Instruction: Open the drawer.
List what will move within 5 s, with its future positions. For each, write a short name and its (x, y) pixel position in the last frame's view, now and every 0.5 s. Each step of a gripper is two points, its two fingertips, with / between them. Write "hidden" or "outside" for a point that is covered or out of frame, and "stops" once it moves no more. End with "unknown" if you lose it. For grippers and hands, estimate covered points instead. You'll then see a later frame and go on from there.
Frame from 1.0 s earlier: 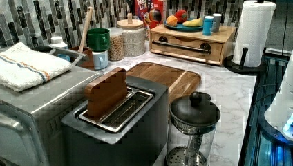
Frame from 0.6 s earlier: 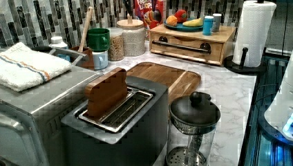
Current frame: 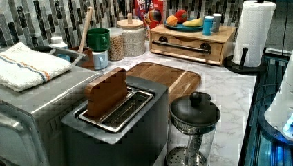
black robot gripper: (133, 19)/(147, 12) (144, 32)/(161, 24) (156, 36)/(169, 27) (159, 33)/(170, 24) (161, 30)/(170, 22) (163, 34)/(172, 26) (167, 42)/(175, 33) (169, 54)/(177, 44) (173, 57)/(181, 47) (169, 56)/(179, 46) (168, 56)/(179, 46)

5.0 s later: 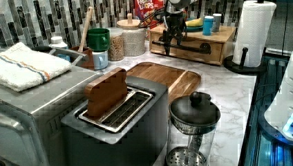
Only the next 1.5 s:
wooden drawer with black handle: (186, 47) (184, 49) (180, 53) (175, 57)
black robot gripper: (168, 56)/(179, 46) (164, 58)/(176, 49) (154, 66)/(166, 56) (144, 73)/(157, 63)

